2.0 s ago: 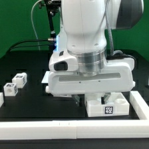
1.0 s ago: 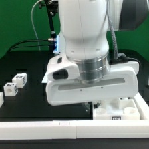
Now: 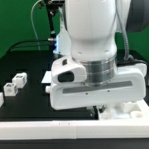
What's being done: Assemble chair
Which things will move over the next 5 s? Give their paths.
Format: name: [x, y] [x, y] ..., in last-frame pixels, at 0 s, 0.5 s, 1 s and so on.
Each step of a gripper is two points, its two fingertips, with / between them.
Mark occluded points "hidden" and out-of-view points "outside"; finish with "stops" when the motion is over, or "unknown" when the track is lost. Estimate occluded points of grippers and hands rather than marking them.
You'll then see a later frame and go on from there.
gripper: [98, 118]/[99, 118] [94, 118]/[103, 117] [95, 85]/[123, 82] [100, 83]/[127, 81] [134, 68]/outside [145, 71]/outside outside outside outside [133, 67]/[142, 66] [126, 69]/[134, 67]

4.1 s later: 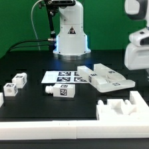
white cube nut: hidden hidden hidden [91, 64] [65, 69] [49, 77] [47, 79] stops
gripper: outside [132, 68]/[142, 67] [117, 68]/[125, 66] [88, 66]/[96, 64] [66, 71]/[74, 69] [43, 79]/[51, 77] [40, 79]/[56, 75] [39, 73]/[58, 68] [24, 69]/[44, 63] [14, 72]/[35, 67] [10, 74]/[31, 69]

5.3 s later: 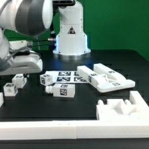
white threaded chair leg: [20, 80] [20, 80] [20, 80] [20, 80] [21, 79] [24, 74] [30, 69] [32, 68] [45, 68] [53, 67] [70, 62]
gripper: [3, 76]/[24, 74] [4, 78]/[25, 76] [8, 78]/[27, 77] [10, 81]/[29, 80] [14, 81]/[27, 81] [23, 68]/[33, 67] [21, 72]/[30, 71] [27, 65]/[37, 64] [42, 69]/[53, 68] [43, 62]/[54, 63] [77, 56]/[89, 55]

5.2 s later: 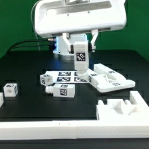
white threaded chair leg: [81, 58] [106, 66] [126, 74] [136, 88] [138, 94] [140, 100] [140, 102] [140, 103] [140, 103] stops
gripper: [75, 52]/[88, 51] [99, 61]/[113, 59] [124, 68]/[139, 67] [129, 82]/[144, 81] [131, 87]/[145, 86] [133, 92]/[147, 91] [134, 96]/[148, 95] [126, 95]/outside [125, 97]/outside [131, 99]/outside [133, 98]/[145, 101]

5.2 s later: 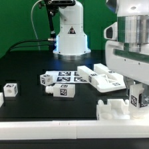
gripper: [134, 97]/[143, 101] [132, 95]/[148, 101] [128, 95]/outside [130, 97]/outside [135, 97]/outside [135, 96]/[143, 100] [132, 95]/[148, 101] [126, 96]/outside [125, 100]/outside [131, 99]/[145, 100] [130, 98]/[138, 102]

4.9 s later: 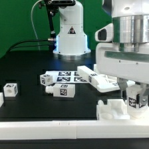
gripper: [129, 99]/[139, 102] [131, 97]/[135, 102] [134, 92]/outside [126, 95]/outside [134, 96]/outside [136, 96]/[144, 100] [137, 95]/[144, 101] [129, 94]/outside [127, 98]/outside [134, 98]/[148, 99] [137, 96]/[142, 100]

